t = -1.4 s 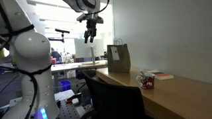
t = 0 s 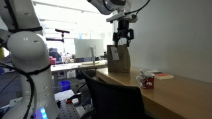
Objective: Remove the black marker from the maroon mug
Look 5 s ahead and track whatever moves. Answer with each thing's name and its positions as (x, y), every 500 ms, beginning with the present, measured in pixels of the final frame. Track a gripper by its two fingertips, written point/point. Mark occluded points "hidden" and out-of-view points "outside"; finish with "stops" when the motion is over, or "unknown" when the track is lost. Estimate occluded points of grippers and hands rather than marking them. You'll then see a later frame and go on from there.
black marker with grey barrel: (146, 78) (146, 78) (146, 78) (146, 78) (146, 78) (146, 78) (146, 78) (146, 77) (146, 74) (144, 66) (141, 59)
gripper: (128, 47)/(117, 47) (144, 59)/(132, 58) (151, 66)/(139, 64) (150, 72)/(141, 70) (150, 76)/(142, 74) (150, 78)/(143, 76) (149, 79)/(144, 77) (148, 78)/(145, 77) (148, 76)/(145, 75) (147, 67)/(144, 66) (143, 58)/(141, 58)

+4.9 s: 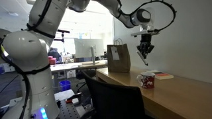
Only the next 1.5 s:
black marker with grey barrel: (142, 58) (136, 64) (136, 68) (137, 77)
gripper: (145, 59)/(142, 58) (138, 64)/(136, 64) (138, 68)/(136, 68) (141, 69)/(138, 68)

